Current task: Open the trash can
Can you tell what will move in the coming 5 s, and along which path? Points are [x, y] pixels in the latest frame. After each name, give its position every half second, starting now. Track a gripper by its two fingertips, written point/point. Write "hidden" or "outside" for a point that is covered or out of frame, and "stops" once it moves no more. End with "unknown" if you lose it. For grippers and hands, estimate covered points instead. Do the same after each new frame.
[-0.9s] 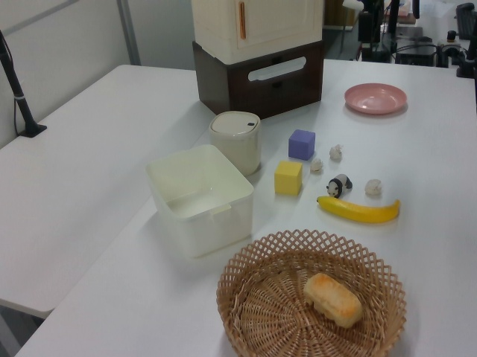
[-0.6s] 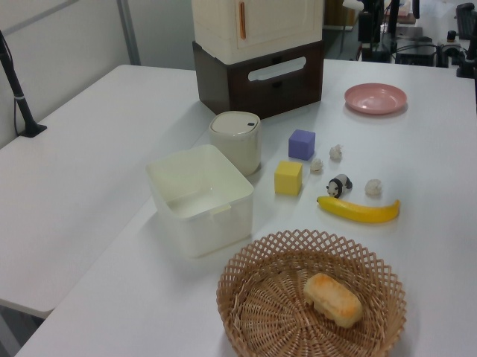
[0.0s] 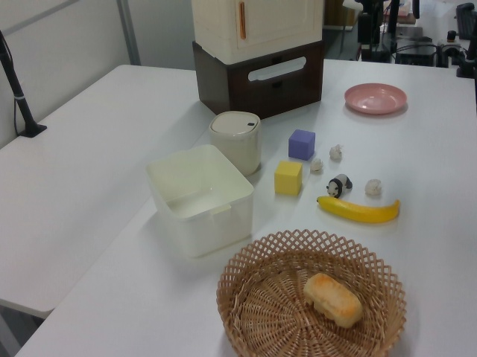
gripper: [375, 45]/[367, 59] [375, 45]/[367, 60] [375, 46]/[367, 60] [374, 46]/[366, 61] [374, 46]/[366, 61] [374, 46]/[366, 61] [374, 47]/[366, 62] [373, 46]/[364, 61] [357, 46]/[347, 60] [338, 62]/[331, 74] [328, 70]/[328, 70]

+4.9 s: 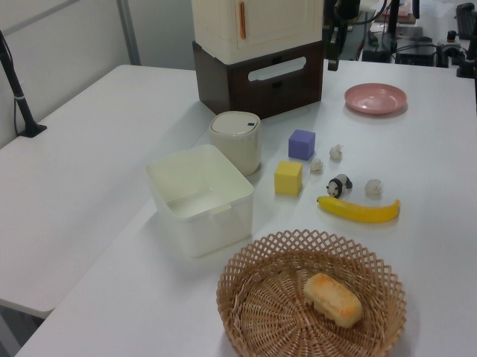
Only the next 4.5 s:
gripper: [332, 70]/[331, 71] [297, 81]/[297, 81] [258, 103]/[258, 103] [241, 124]/[241, 124] [238, 118]/[238, 118] [261, 94]/[261, 94] [312, 71]/[312, 71] [348, 61]/[348, 61] [357, 55]/[356, 56] [360, 46]/[354, 60]

